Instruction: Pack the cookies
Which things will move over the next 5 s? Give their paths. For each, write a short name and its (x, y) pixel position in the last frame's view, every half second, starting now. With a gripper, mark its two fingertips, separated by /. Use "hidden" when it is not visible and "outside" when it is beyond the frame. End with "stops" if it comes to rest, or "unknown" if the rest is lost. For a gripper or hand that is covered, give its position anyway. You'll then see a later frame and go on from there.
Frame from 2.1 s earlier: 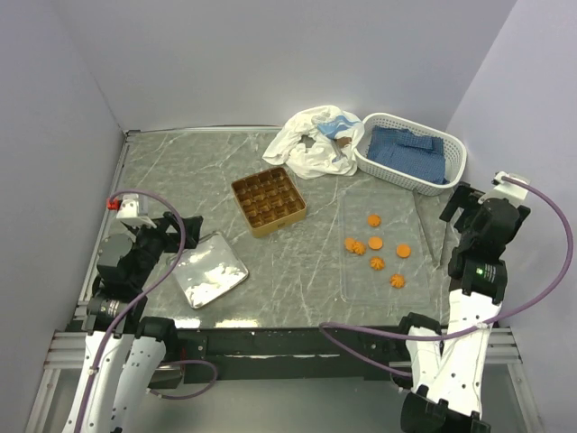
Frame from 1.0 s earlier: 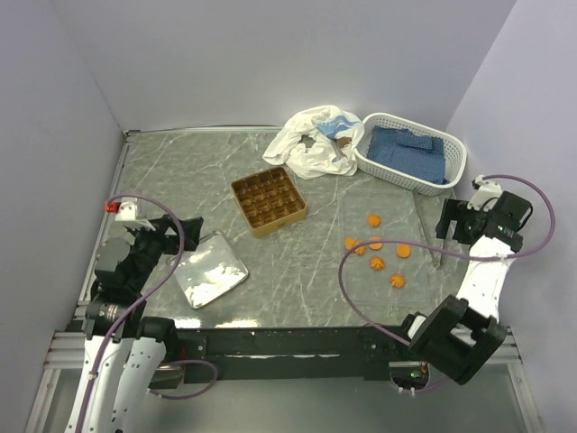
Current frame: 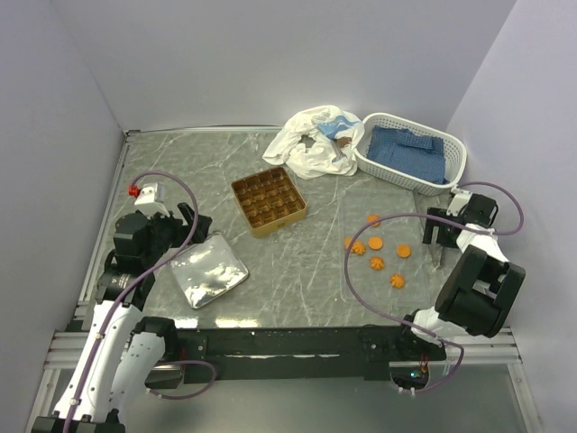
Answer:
metal tongs: (433, 224) (433, 224) (434, 224) (443, 222) (403, 222) (343, 226) (332, 232) (350, 231) (398, 230) (407, 235) (401, 233)
robot's left gripper: (181, 220)/(209, 218) (183, 220)/(210, 218) (183, 220)/(211, 218) (183, 219)/(211, 218) (189, 218)/(215, 219) (222, 239)/(238, 241) (221, 240)/(236, 243) (218, 238)/(235, 241) (207, 221)/(230, 227) stops
robot's right gripper: (425, 239)/(453, 243) (423, 244)/(449, 247) (425, 240)/(444, 243) (438, 240)/(444, 241) (428, 237)/(434, 237) (347, 246)/(350, 242) (342, 245)/(347, 240) (352, 240)/(357, 235) (410, 243)/(418, 240) (413, 246)/(421, 243) (405, 244)/(414, 241)

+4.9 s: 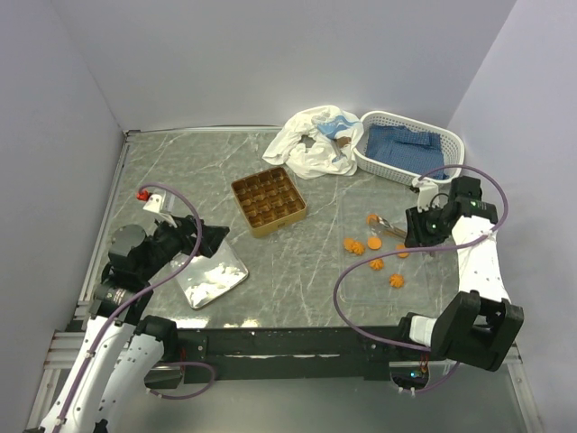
metal tongs: (402, 235) (399, 230) (397, 228) (393, 226) (391, 225) (392, 223) (380, 216) (341, 194) (302, 182) (300, 182) (299, 187)
orange cookie: (372, 219) (374, 218) (374, 216) (373, 215) (373, 214) (375, 212) (359, 205) (312, 184) (277, 176) (274, 178) (273, 183)
robot's right gripper: (406, 245)/(415, 242) (405, 241)/(415, 238) (398, 239)/(409, 236) (394, 236)/(405, 232) (395, 236)/(405, 232) (397, 233)/(406, 230) (390, 230)/(398, 226) (349, 202)/(355, 196) (311, 188)/(317, 182) (306, 188)/(312, 182) (304, 193)/(312, 185)

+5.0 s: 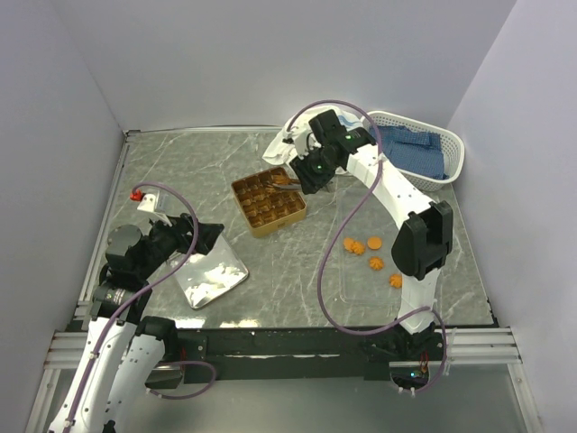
metal tongs: (299, 187) (299, 189) (305, 190) (349, 214) (394, 246) (396, 249) (398, 252) (401, 245) (404, 238) (359, 212) (304, 187)
round flat orange cookie: (374, 243) (374, 243) (374, 243) (374, 243) (374, 243) (375, 242) (376, 242) (378, 234) (380, 226) (330, 203) (277, 182)
robot's right gripper: (304, 192)/(312, 185) (303, 194)/(311, 185) (313, 197)/(321, 187) (365, 223)/(376, 215) (405, 262)/(417, 257) (407, 266)/(419, 261) (406, 267)/(418, 262) (408, 266)/(417, 262) (411, 252)/(420, 248) (370, 223)/(377, 217) (314, 193)/(320, 186)

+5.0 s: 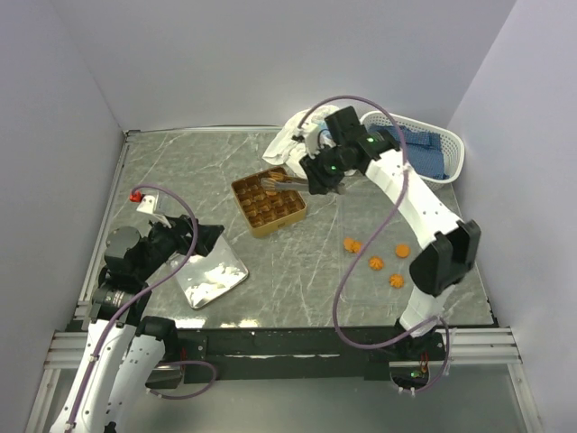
metal tongs: (300, 185) (293, 186) (286, 187) (284, 189) (284, 189) (284, 185) (285, 184) (282, 186) (283, 182) (288, 178) (290, 185)
round flat orange cookie: (273, 180) (267, 184) (261, 187) (260, 190) stops
robot's right gripper: (312, 192)/(318, 185) (299, 190)/(304, 184) (293, 193)/(300, 186) (292, 195)/(300, 185) (292, 195)/(299, 186) (292, 192)/(299, 185) (291, 190)/(296, 184) (290, 194)/(295, 189) (288, 190)/(293, 184) (300, 189)/(304, 181) (300, 191)/(303, 181)

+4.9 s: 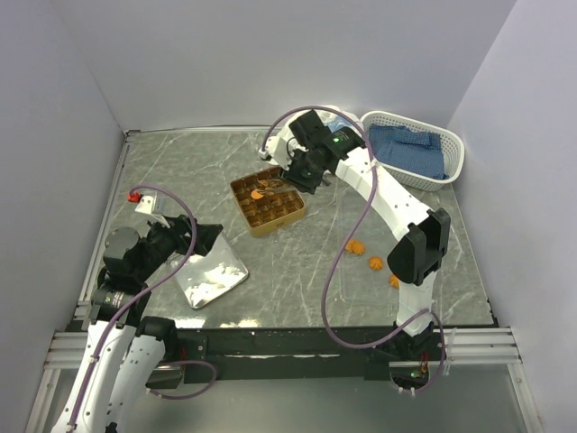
metal tongs: (291, 185) (287, 187) (285, 186) (285, 183) (288, 182) (312, 192) (354, 209) (388, 226) (393, 241) (390, 247) (388, 250)
robot's right gripper: (301, 191)/(304, 181) (297, 194)/(301, 182) (295, 191)/(298, 180) (295, 189)/(297, 181) (293, 185)/(295, 179) (301, 192)/(304, 187) (370, 223)/(375, 219) (400, 236)/(405, 233) (399, 252)/(405, 249) (399, 259)/(406, 254) (398, 263)/(408, 257)

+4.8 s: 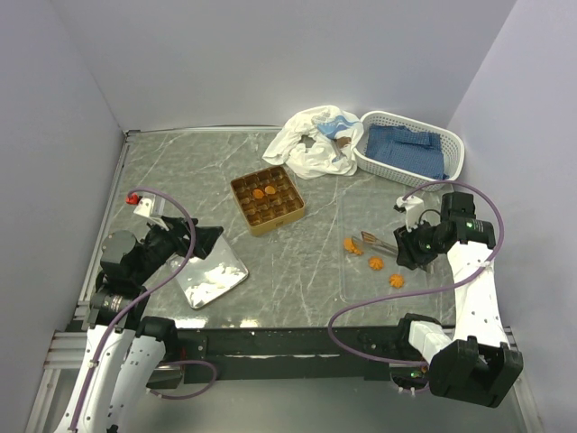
metal tongs: (389, 249) (387, 251) (386, 252) (386, 251) (388, 244) (380, 232) (347, 207) (319, 183) (314, 175) stops
swirled orange cookie: (358, 248) (358, 248) (358, 247) (359, 246) (361, 236) (353, 222) (317, 202) (287, 180) (284, 174) (284, 178) (282, 186)
robot's right gripper: (398, 262)/(407, 256) (397, 265)/(407, 258) (397, 265)/(407, 258) (398, 265)/(406, 259) (401, 256)/(409, 250) (397, 244)/(405, 239) (359, 220)/(365, 214) (327, 186)/(333, 180) (323, 177)/(329, 172) (319, 182)/(327, 175) (318, 182)/(325, 176)

